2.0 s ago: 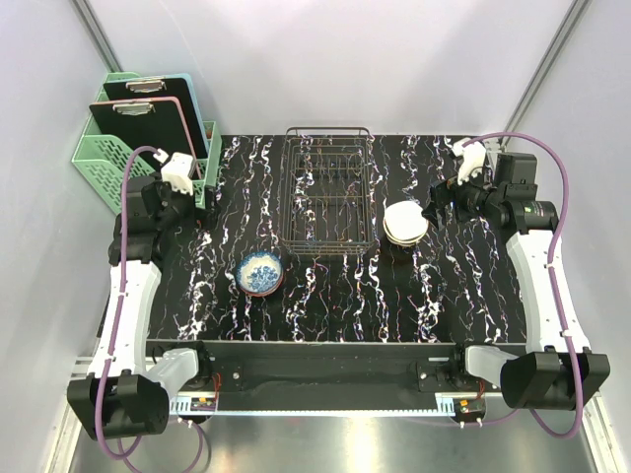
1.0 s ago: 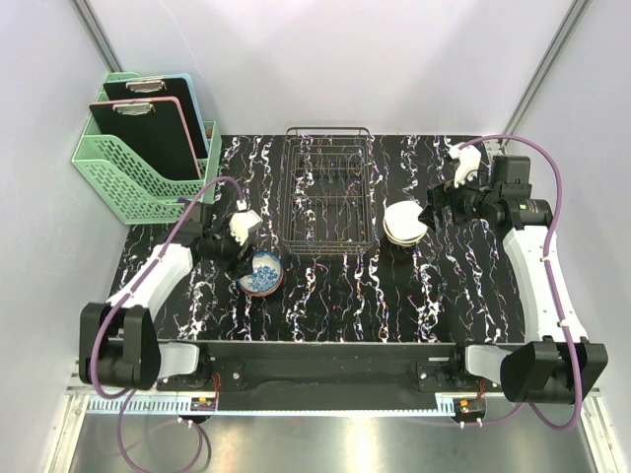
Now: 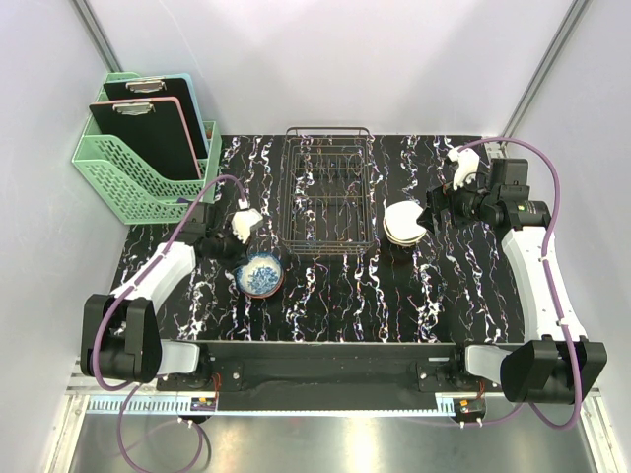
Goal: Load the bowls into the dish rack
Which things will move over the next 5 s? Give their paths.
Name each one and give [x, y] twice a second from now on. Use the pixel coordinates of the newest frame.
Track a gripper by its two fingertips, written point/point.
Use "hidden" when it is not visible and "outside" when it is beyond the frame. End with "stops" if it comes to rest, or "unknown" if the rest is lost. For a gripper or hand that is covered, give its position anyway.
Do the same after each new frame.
blue floral bowl: [259, 274] [254, 261] [254, 259] [254, 259] [255, 260] [255, 260] [255, 259] [254, 249] [270, 238] [294, 232] [301, 232]
red patterned bowl with blue zigzag exterior: [260, 276] [255, 266] stops
robot's left gripper: [246, 260]/[247, 261] [241, 244]/[241, 245] [240, 242]/[240, 242] [239, 242]/[241, 244] [237, 241]/[245, 247] [241, 248]/[243, 250] [242, 246]/[242, 246] [240, 235]/[240, 235] [261, 221]/[261, 221] [288, 211]/[288, 211] [297, 208]/[297, 208]
robot's right gripper: [419, 220]/[445, 207] [417, 221]/[443, 208] [414, 222]/[439, 208] [413, 222]/[438, 209] [412, 222]/[437, 209] [412, 223]/[436, 209] [410, 223]/[435, 210] [399, 224]/[422, 210] [367, 211]/[378, 201] [343, 215]/[346, 213] [333, 223]/[334, 223]

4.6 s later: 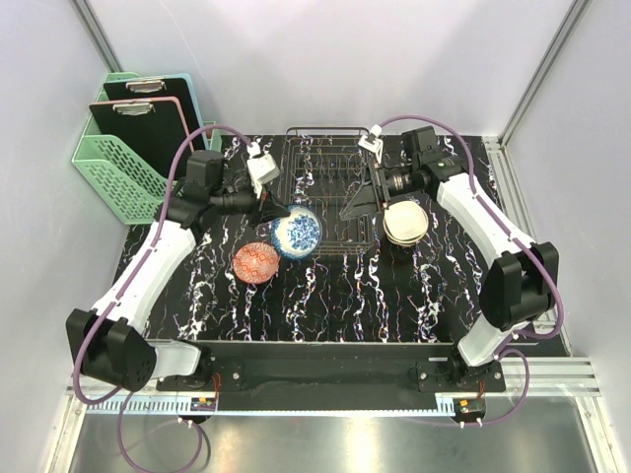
blue floral bowl: [296, 232] [302, 233] [309, 234] [309, 232] [308, 230] [307, 228] [306, 226] [316, 215] [344, 178] [359, 170] [354, 171]
robot's left gripper: [290, 211]/[290, 211] [298, 209]/[298, 209] [304, 212]/[304, 212] [305, 211]/[305, 211] [305, 209]/[305, 209] [302, 203]/[303, 206] [297, 192]/[306, 207] [252, 164]/[278, 184] [227, 186]/[255, 202] [219, 209]/[246, 223] [213, 215]/[241, 229]
robot's right gripper: [342, 217]/[343, 215] [333, 223]/[333, 224] [323, 226]/[323, 228] [322, 228]/[321, 229] [322, 228]/[323, 230] [319, 222]/[320, 225] [317, 223]/[319, 226] [317, 218]/[329, 217] [335, 176]/[355, 168] [349, 167]/[370, 157] [341, 170]/[361, 158]

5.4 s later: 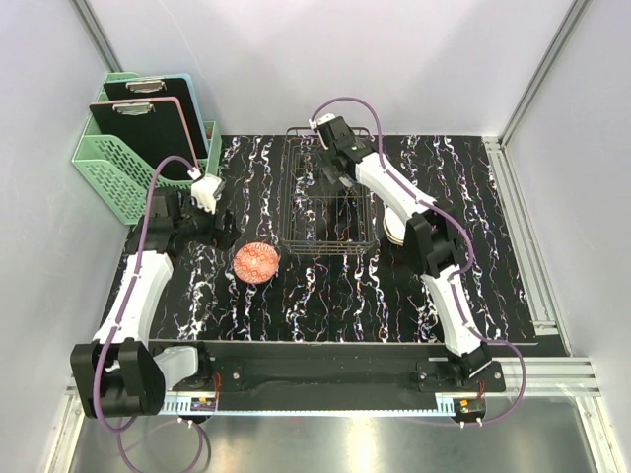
red patterned bowl with blue zigzag exterior: [255, 263] [255, 263] [255, 263] [255, 263] [255, 263] [255, 263] [255, 263] [255, 265] [251, 259] [259, 233] [288, 234]
robot's left gripper: [212, 220]/[239, 233] [212, 223]/[239, 236] [213, 226]/[239, 238] [213, 228]/[239, 241] [213, 240]/[239, 252] [217, 250]/[241, 262] [231, 255]/[245, 263] [242, 258]/[242, 258] [239, 249]/[239, 249] [249, 217]/[249, 217] [283, 216]/[283, 216]
robot's right gripper: [338, 174]/[357, 162] [336, 179]/[354, 166] [332, 182]/[356, 165] [330, 175]/[355, 157] [339, 155]/[368, 134] [356, 176]/[384, 157] [357, 183]/[384, 164] [356, 184]/[384, 164] [344, 191]/[369, 173] [320, 209]/[335, 197] [312, 216]/[320, 212]

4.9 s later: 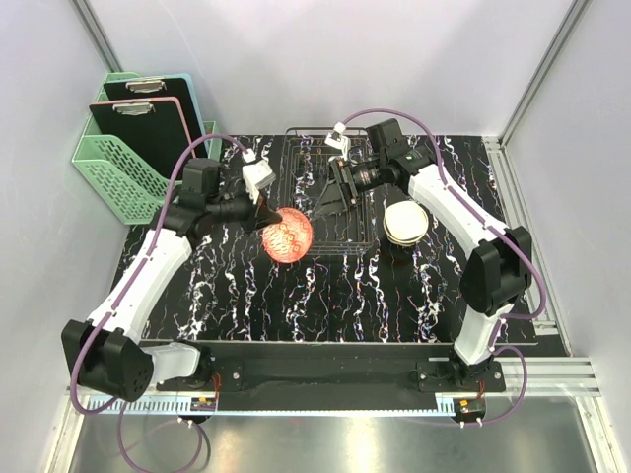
red patterned bowl with blue zigzag exterior: [287, 235] [297, 226] [300, 224] [301, 224] [301, 223] [302, 227] [304, 224] [313, 204] [325, 174] [317, 166] [309, 166]
robot's left gripper: [281, 217]/[281, 217] [291, 208]/[291, 208] [293, 206]/[293, 206] [294, 206]/[294, 206] [294, 205]/[294, 205] [286, 193]/[300, 211] [285, 194]/[299, 212] [267, 189]/[284, 205] [227, 188]/[248, 201] [217, 202]/[238, 214] [212, 211]/[233, 223]
robot's right gripper: [313, 216]/[320, 212] [314, 224]/[317, 225] [312, 221]/[313, 225] [310, 216]/[311, 220] [310, 216]/[311, 219] [311, 218]/[311, 222] [308, 218]/[313, 220] [311, 199]/[325, 196] [319, 167]/[339, 162] [307, 166]/[327, 156] [305, 159]/[326, 147]

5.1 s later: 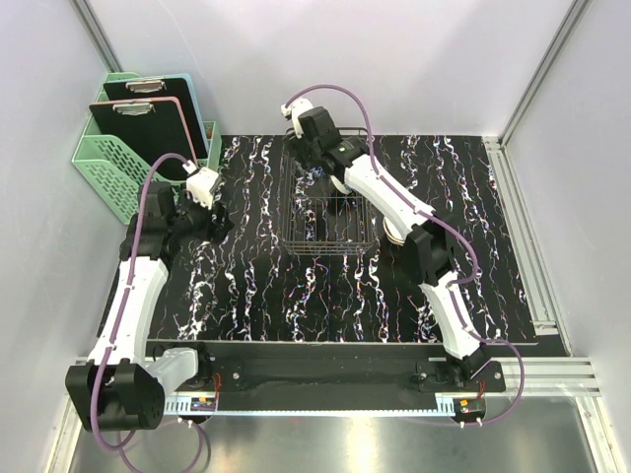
robot's left gripper: [211, 212]/[232, 223] [208, 220]/[229, 230] [207, 222]/[228, 232] [207, 224]/[229, 235] [206, 226]/[229, 238] [205, 226]/[230, 238] [204, 226]/[231, 239] [202, 219]/[230, 233] [202, 214]/[230, 228] [231, 217]/[256, 236] [248, 226]/[270, 245]
robot's right gripper: [302, 160]/[322, 147] [294, 168]/[312, 154] [296, 171]/[313, 157] [293, 171]/[310, 158] [291, 174]/[308, 160] [290, 177]/[310, 161] [290, 174]/[312, 157] [293, 173]/[317, 155] [384, 148]/[415, 138] [415, 213]/[439, 205] [407, 220]/[426, 213]

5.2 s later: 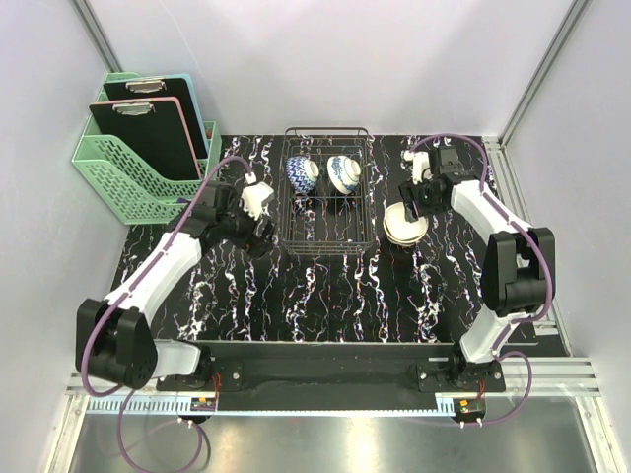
white squarish bowl: [405, 221] [404, 220] [406, 218] [422, 215] [434, 214] [432, 214] [423, 216] [417, 207] [405, 192] [369, 191] [358, 198]
cream round bowl: [405, 226] [404, 225] [406, 223] [421, 220] [432, 219] [430, 219] [422, 221] stops
robot's left gripper: [250, 227]/[272, 247] [259, 230]/[280, 250] [264, 232]/[284, 252] [263, 231]/[284, 252] [262, 229]/[283, 250] [262, 229]/[283, 250] [262, 229]/[283, 250] [263, 216]/[284, 238] [276, 191]/[300, 211] [301, 182]/[327, 199] [313, 184]/[339, 199]
robot's right gripper: [407, 219]/[425, 212] [415, 211]/[420, 209] [423, 210]/[426, 209] [437, 208]/[439, 207] [457, 212]/[459, 211] [450, 209]/[452, 209] [441, 209]/[441, 209] [439, 206]/[439, 206] [419, 182]/[419, 182] [384, 178]/[384, 178] [370, 182]/[370, 182]

